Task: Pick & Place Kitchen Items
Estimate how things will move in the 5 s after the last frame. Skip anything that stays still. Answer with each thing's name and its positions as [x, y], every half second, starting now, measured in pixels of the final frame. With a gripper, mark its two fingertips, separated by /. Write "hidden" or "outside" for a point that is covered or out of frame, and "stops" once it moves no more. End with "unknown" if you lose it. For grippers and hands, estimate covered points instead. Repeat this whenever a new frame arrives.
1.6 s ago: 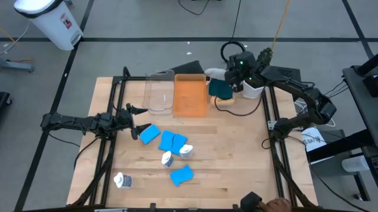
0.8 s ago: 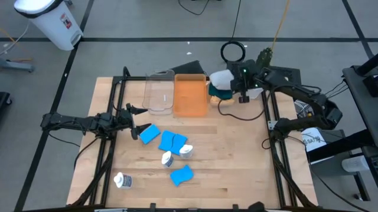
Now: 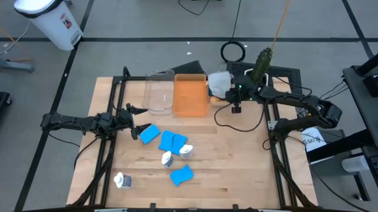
robot's right gripper: [225, 94]/[225, 93] [225, 97]/[226, 90] [223, 77]/[225, 73] [220, 83]/[220, 83] [221, 90]/[221, 90] [221, 83]/[221, 83] [220, 97]/[220, 97] [223, 90]/[223, 90] [225, 117]/[225, 117] [231, 122]/[231, 122] [237, 124]/[237, 124]

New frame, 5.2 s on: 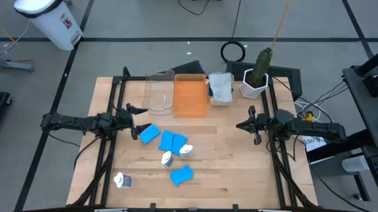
white bottle: [186, 151] [186, 151] [186, 151] [186, 151] [186, 151] [186, 151] [186, 151] [186, 151] [187, 151] [189, 148] [190, 126]
robot's left gripper: [148, 110]/[151, 123] [148, 110]/[151, 123] [148, 109]/[150, 120] [146, 106]/[147, 115] [157, 115]/[156, 128] [180, 128]/[180, 144] [189, 138]/[188, 155] [188, 141]/[187, 156] [188, 144]/[188, 152] [190, 144]/[190, 149] [189, 120]/[190, 125]

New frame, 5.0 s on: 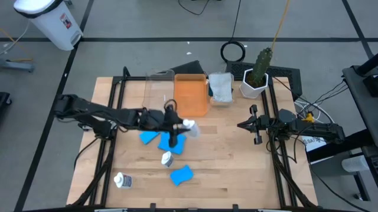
white bottle: [191, 128] [186, 94] [188, 78] [197, 78] stops
robot's left gripper: [189, 122]/[190, 128] [183, 88]/[185, 92] [185, 72]/[188, 75] [196, 73]/[198, 76] [196, 73]/[199, 77] [194, 74]/[199, 80] [186, 71]/[191, 78] [173, 88]/[177, 97] [169, 119]/[171, 130] [159, 140]/[160, 153] [149, 150]/[150, 161]

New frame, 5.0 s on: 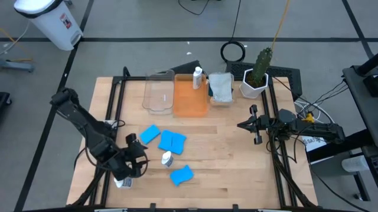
white bottle: [167, 159] [167, 159] [167, 159] [168, 158] [172, 151] stops
robot's left gripper: [149, 150]/[150, 161] [155, 156]/[156, 168] [159, 158]/[158, 170] [165, 155]/[165, 166] [168, 144]/[171, 155] [171, 142]/[173, 153] [174, 144]/[176, 155] [174, 141]/[175, 152] stops

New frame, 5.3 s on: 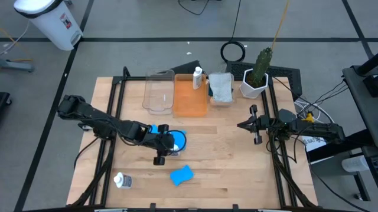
white bottle: [173, 150] [174, 136] [178, 112] [182, 87] [185, 74] [185, 78] stops
robot's left gripper: [175, 145]/[174, 151] [174, 132]/[175, 137] [182, 101]/[184, 107] [178, 71]/[182, 75] [181, 68]/[185, 71] [183, 73]/[186, 76] [183, 74]/[186, 77] [185, 77]/[188, 80] [182, 78]/[186, 82] [183, 76]/[189, 83] [177, 76]/[183, 84]

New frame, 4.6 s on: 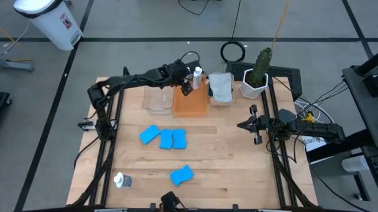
white bottle: [123, 181] [123, 181] [123, 181] [123, 181] [123, 181] [123, 181] [123, 181] [123, 181] [123, 181] [128, 176] [146, 153]
robot's left gripper: [183, 75]/[189, 83] [174, 78]/[180, 86] [159, 103]/[165, 112] [141, 140]/[147, 148] [117, 165]/[128, 169] [112, 178]/[124, 180] [116, 180]/[128, 182] [117, 178]/[129, 180] [114, 177]/[125, 179] [118, 175]/[124, 177] [140, 149]/[144, 153]

